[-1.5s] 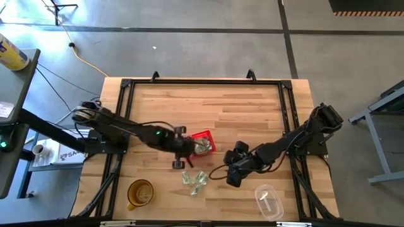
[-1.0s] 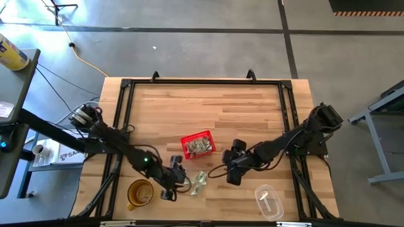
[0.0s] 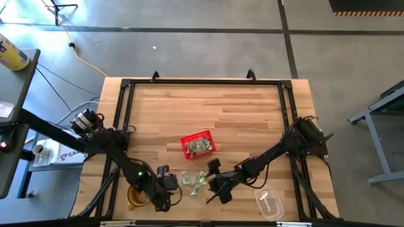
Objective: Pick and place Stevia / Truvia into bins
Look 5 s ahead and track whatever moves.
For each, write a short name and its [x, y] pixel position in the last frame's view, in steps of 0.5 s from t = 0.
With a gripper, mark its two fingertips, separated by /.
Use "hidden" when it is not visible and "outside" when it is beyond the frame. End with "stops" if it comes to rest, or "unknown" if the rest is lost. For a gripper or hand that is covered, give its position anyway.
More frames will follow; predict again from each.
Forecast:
green sweetener packet: [203, 179] [202, 179] [202, 179] [202, 177] [203, 173] [203, 174] [205, 168] [205, 161] [206, 153] [203, 145] [199, 142]
robot's left gripper: [174, 188]/[174, 195] [171, 188]/[171, 194] [170, 187]/[170, 193] [170, 187]/[170, 193] [170, 186]/[171, 192] [171, 183]/[171, 189] [171, 183]/[171, 189] [170, 182]/[170, 188] [169, 181]/[170, 187] [171, 180]/[171, 186] [176, 176]/[177, 182]
robot's right gripper: [208, 189]/[204, 178] [204, 182]/[202, 172] [204, 180]/[203, 173] [202, 176]/[202, 171] [207, 163]/[207, 163] [210, 175]/[211, 171] [207, 177]/[208, 167] [205, 170]/[207, 161] [207, 165]/[207, 164] [207, 148]/[208, 146] [200, 147]/[201, 142]

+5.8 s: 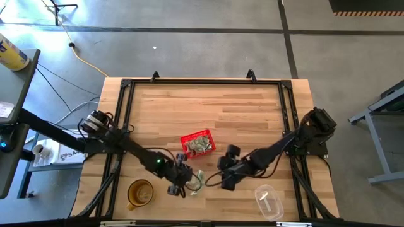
green sweetener packet: [193, 182] [193, 182] [194, 178] [198, 161] [201, 143] [198, 144] [198, 144] [198, 144] [198, 144] [198, 144] hidden
green sweetener packet: hidden hidden hidden [184, 179] [184, 179] [184, 179] hidden hidden hidden hidden [204, 143]
robot's left gripper: [189, 174]/[187, 180] [187, 178]/[186, 182] [185, 180]/[185, 180] [192, 150]/[192, 150] [193, 137]/[193, 142] [184, 173]/[181, 182] [186, 178]/[183, 187] [187, 177]/[185, 185] [186, 179]/[186, 180] [189, 157]/[189, 157] [196, 137]/[197, 141]
robot's right gripper: [218, 172]/[220, 162] [219, 172]/[221, 162] [218, 170]/[221, 159] [224, 172]/[226, 161] [229, 177]/[232, 167] [228, 178]/[229, 167] [221, 178]/[221, 166] [219, 175]/[220, 164] [218, 172]/[219, 161] [220, 172]/[221, 161] [221, 173]/[222, 162]

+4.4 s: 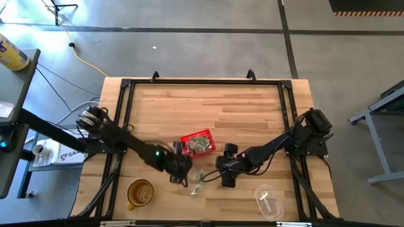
green sweetener packet: [200, 177] [200, 177] [200, 177] [200, 177] [202, 177] [201, 171] [201, 168] [202, 168] [202, 168] hidden hidden
robot's left gripper: [188, 162]/[188, 162] [197, 139]/[197, 143] [187, 148]/[189, 154] [172, 162]/[174, 168] stops
robot's right gripper: [219, 172]/[220, 161] [220, 172]/[222, 161] [215, 181]/[213, 170] [205, 184]/[200, 174] [206, 181]/[203, 171] [205, 172]/[205, 171] [203, 152]/[203, 152] [202, 150]/[204, 144] [208, 180]/[206, 171] [204, 173]/[203, 165] [204, 172]/[204, 167]

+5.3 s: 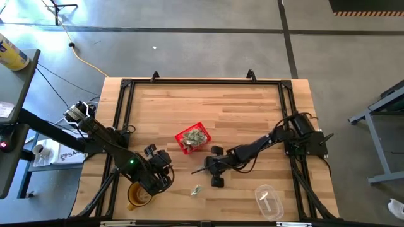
green sweetener packet: [196, 190] [196, 190] [196, 190] hidden hidden hidden hidden [195, 137] stops
robot's left gripper: [170, 160]/[173, 167] [170, 160]/[173, 166] [182, 174]/[184, 180] [194, 186]/[198, 191] [198, 186]/[201, 191] [198, 171]/[199, 172] [194, 137]/[196, 139] [175, 135]/[180, 142] [181, 150]/[181, 155] [183, 159]/[181, 163] [163, 130]/[161, 134]
robot's right gripper: [207, 169]/[207, 169] [195, 142]/[196, 141] [199, 142]/[202, 133] [222, 160]/[226, 149] [225, 164]/[230, 152] [226, 160]/[231, 149] [234, 158]/[240, 148] [234, 158]/[240, 148] [237, 139]/[239, 133] [247, 149]/[244, 142] [262, 131]/[259, 125]

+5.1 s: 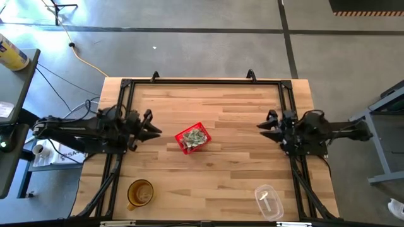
robot's left gripper: [161, 131]/[160, 135] [161, 141]/[160, 143] [157, 133]/[156, 136] [159, 134]/[158, 137] [158, 132]/[156, 135] [159, 134]/[158, 136] [159, 126]/[159, 130] stops
robot's right gripper: [261, 132]/[258, 126] [252, 135]/[252, 131] [255, 136]/[253, 131] [254, 127]/[254, 123] [254, 127]/[254, 123] [254, 127]/[253, 123] [254, 120]/[255, 115] [253, 131]/[253, 124] stops

